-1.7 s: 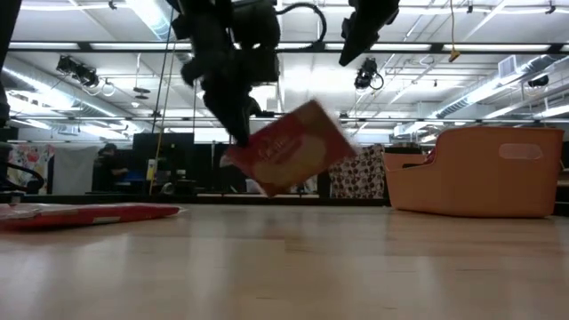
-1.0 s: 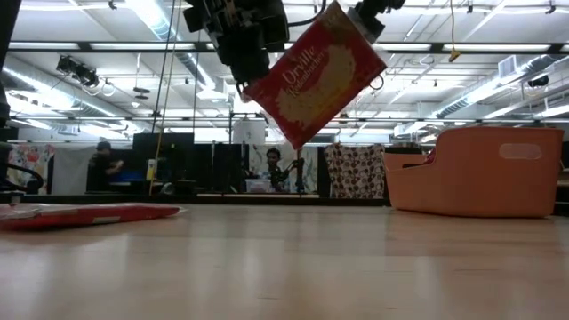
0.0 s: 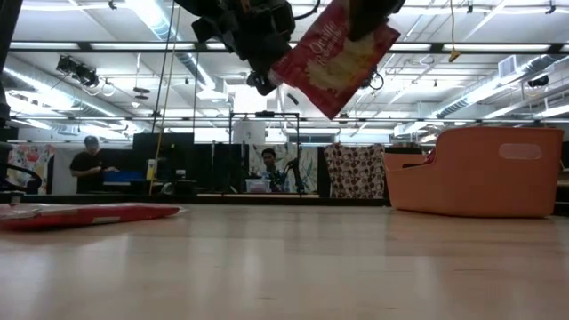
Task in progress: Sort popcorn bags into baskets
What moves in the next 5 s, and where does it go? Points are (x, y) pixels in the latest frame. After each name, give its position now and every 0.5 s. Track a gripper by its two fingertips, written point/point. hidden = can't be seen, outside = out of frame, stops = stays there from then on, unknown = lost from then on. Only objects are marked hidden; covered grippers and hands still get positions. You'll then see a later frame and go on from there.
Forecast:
red popcorn bag: (336, 52) (394, 72) (413, 84) (431, 88) (447, 105) (449, 128) (452, 151) stops
red popcorn bag with brown stripe: (82, 216) (82, 216) (82, 216) (82, 216) (82, 216) (82, 216) (82, 216) (82, 216) (82, 216) (82, 216) (157, 208)
robot's left gripper: (292, 60)/(291, 54) (283, 76)/(283, 63) (274, 43)/(273, 31) (256, 37)/(256, 26) (254, 28)/(253, 18) (227, 72)/(226, 61) (125, 159)/(130, 145) (81, 166)/(95, 158) (44, 180)/(71, 169) (62, 189)/(85, 190) (136, 209)/(146, 219)
robot's right gripper: (351, 38)/(349, 41) (408, 55)/(408, 57) (409, 75)/(411, 76) (436, 85)/(439, 86) (438, 93)/(442, 94) (456, 118)/(465, 121) (453, 115)/(481, 125) (424, 69)/(445, 81) (389, 64)/(403, 76) (347, 62)/(359, 72) (337, 34)/(348, 46)

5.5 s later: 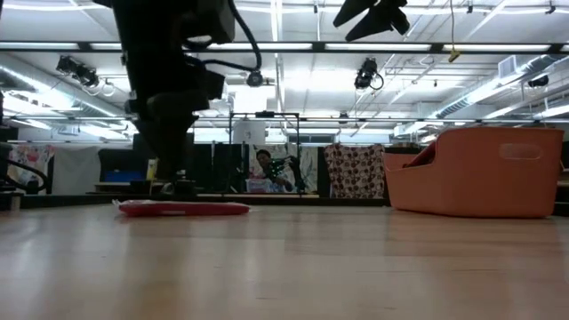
red popcorn bag with brown stripe: (182, 208) (183, 208) (186, 207) (193, 195) (231, 158) (284, 93) (309, 67) (337, 66) (416, 90) (442, 129) (448, 149)
robot's left gripper: (170, 168)/(180, 172) (183, 194)/(189, 206) (180, 211)/(179, 219) (179, 202)/(179, 203) (213, 156)/(213, 155) (277, 77)/(278, 74) (300, 49)/(300, 44) (294, 65)/(297, 54) (281, 52)/(286, 28) (279, 55)/(285, 31) (267, 44)/(269, 18)
robot's right gripper: (334, 25)/(346, 39) (321, 26)/(332, 41) (316, 18)/(327, 33) (324, 30)/(325, 41) (339, 58)/(327, 67) (340, 54)/(326, 61) (339, 49)/(331, 54) (356, 48)/(353, 49) (423, 73)/(421, 73) (444, 117)/(442, 116) (482, 129)/(474, 128)

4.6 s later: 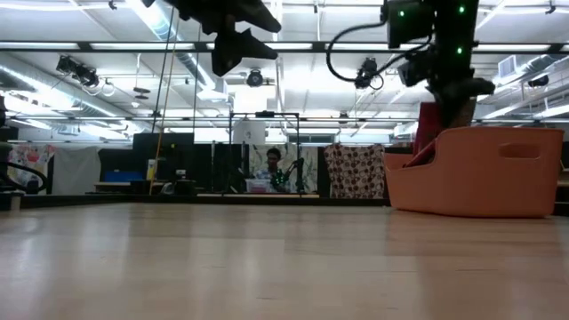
red popcorn bag with brown stripe: (444, 134) (449, 152) stops
robot's left gripper: (277, 57)/(282, 33) (261, 39)/(262, 14) (219, 32)/(218, 12) (186, 13)/outside (164, 31)/(161, 12) (155, 55)/(153, 43) (155, 77)/(155, 75) (155, 77)/(155, 75) stops
robot's right gripper: (444, 124)/(442, 123) (478, 124)/(472, 122) (434, 73)/(439, 81) (389, 10)/(393, 27) (394, 14)/(393, 37) (418, 40)/(417, 53) (429, 67)/(428, 77) (432, 74)/(430, 85) (431, 75)/(430, 84) (431, 99)/(430, 97) (431, 98)/(430, 97)

